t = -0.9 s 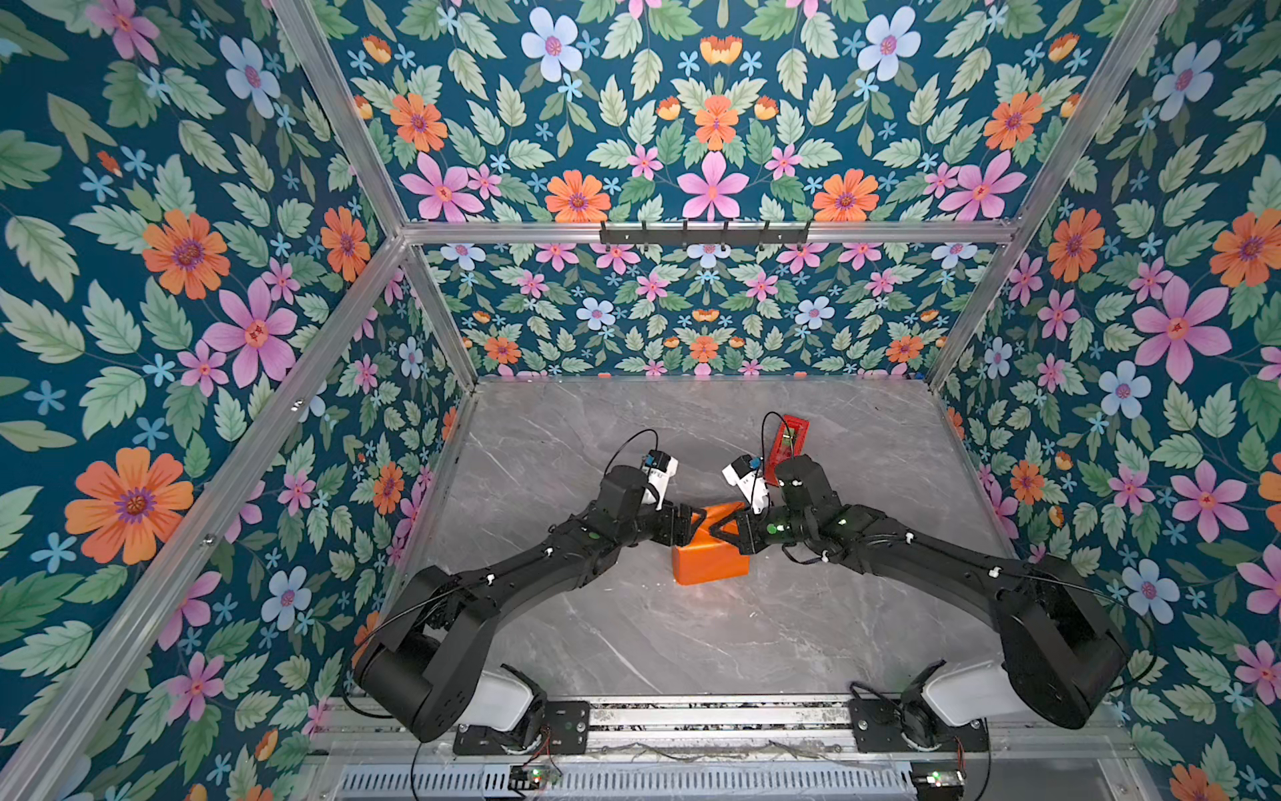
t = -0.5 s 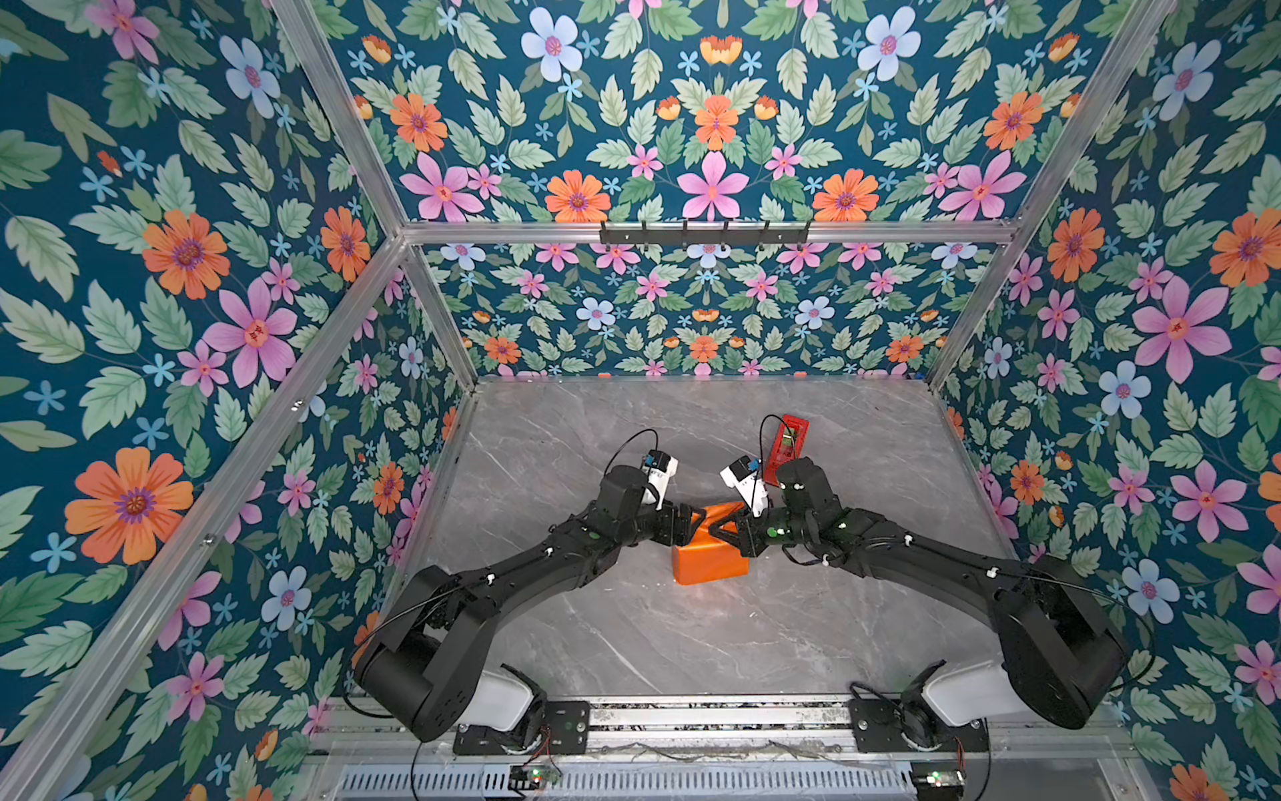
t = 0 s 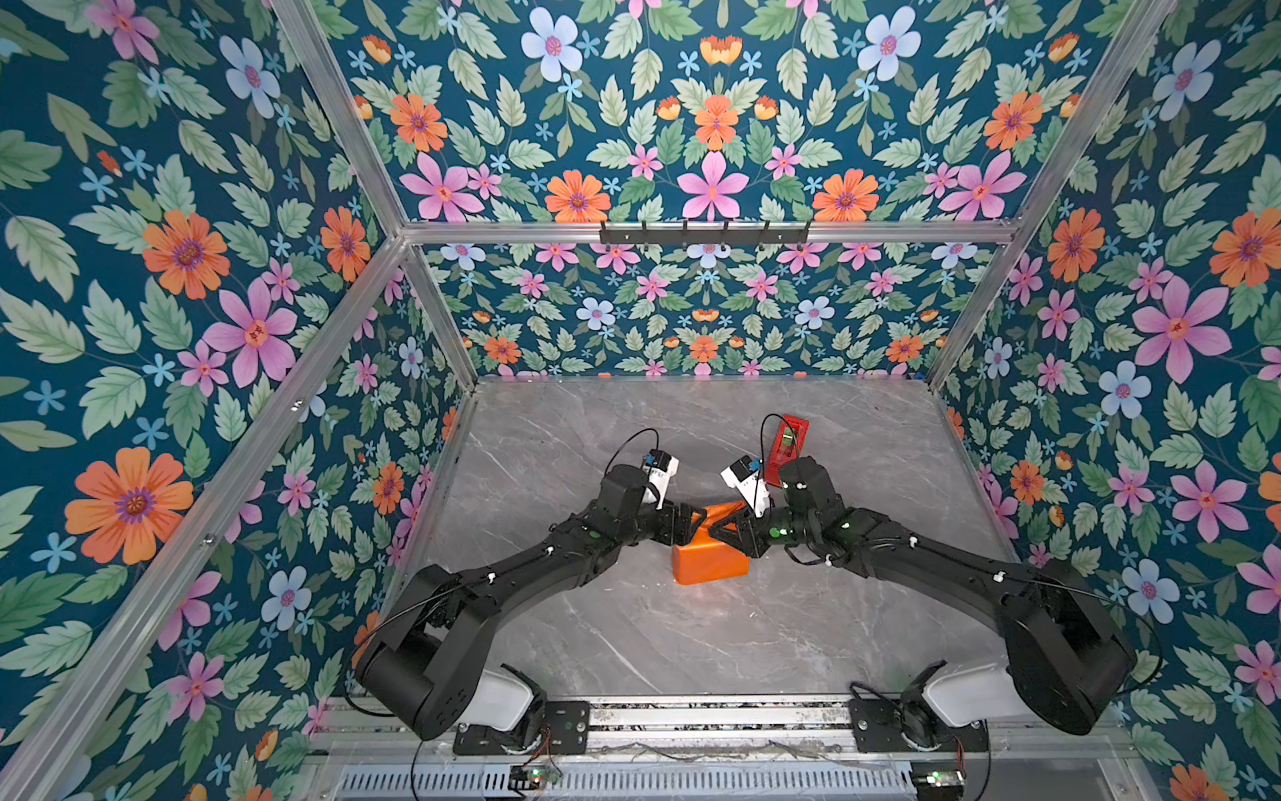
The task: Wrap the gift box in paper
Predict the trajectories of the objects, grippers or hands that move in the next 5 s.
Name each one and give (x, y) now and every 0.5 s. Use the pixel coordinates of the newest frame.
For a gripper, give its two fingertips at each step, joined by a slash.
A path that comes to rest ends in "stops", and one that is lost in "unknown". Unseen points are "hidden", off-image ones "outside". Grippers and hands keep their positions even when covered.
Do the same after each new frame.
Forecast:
robot's right gripper: (710, 532)/(715, 528) (707, 532)/(714, 527) (704, 534)/(710, 530) (702, 530)/(709, 524) (701, 525)/(711, 516) (704, 506)/(716, 495) (721, 509)/(724, 507) (714, 522)/(715, 522) (712, 509)/(713, 509) (715, 532)/(715, 532) (728, 563)/(728, 563)

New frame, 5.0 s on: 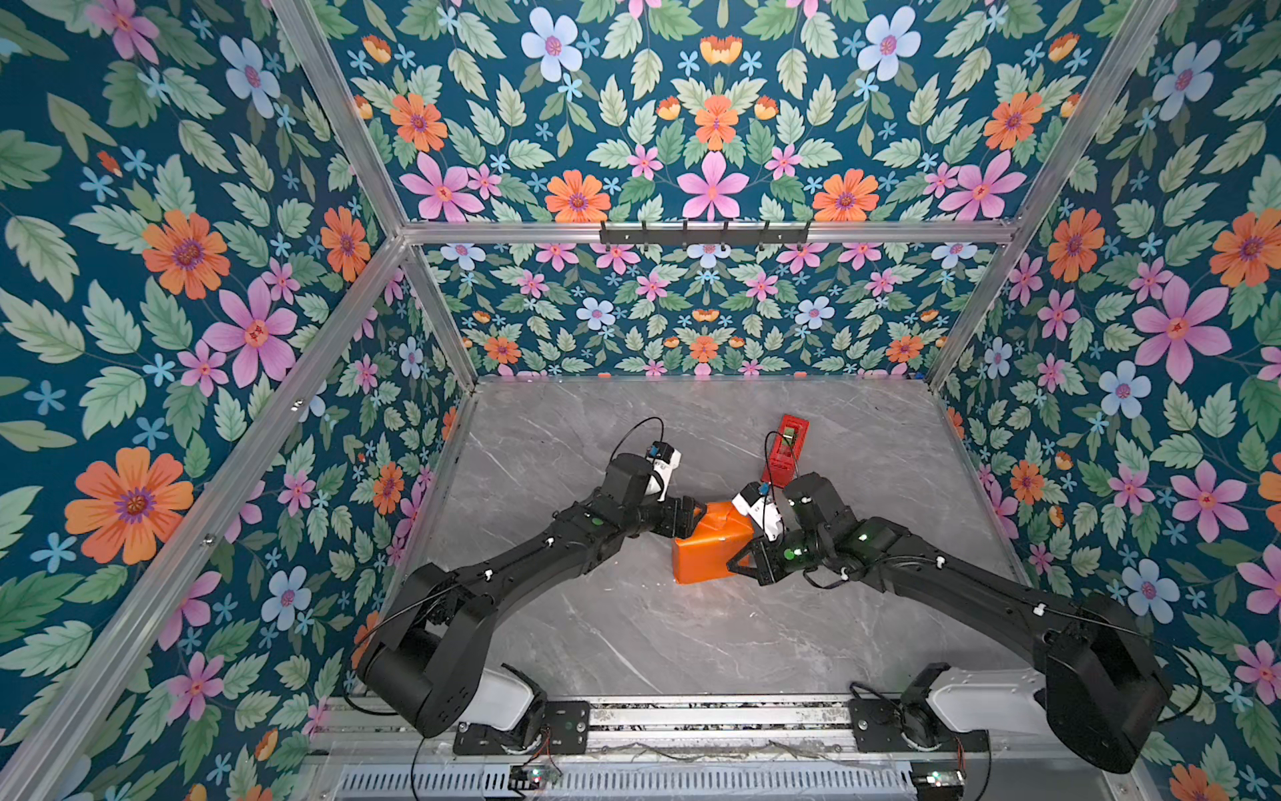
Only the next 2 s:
orange wrapped gift box: (711, 545) (707, 529) (699, 503) (697, 494) (695, 487)
robot's left gripper: (672, 499)/(706, 508) (638, 462)/(676, 466) (559, 474)/(611, 468) (496, 505)/(548, 495) (501, 491)/(551, 484)
robot's right gripper: (727, 566)/(727, 566) (703, 522)/(704, 522) (771, 477)/(800, 472) (860, 505)/(912, 513) (859, 496)/(906, 504)

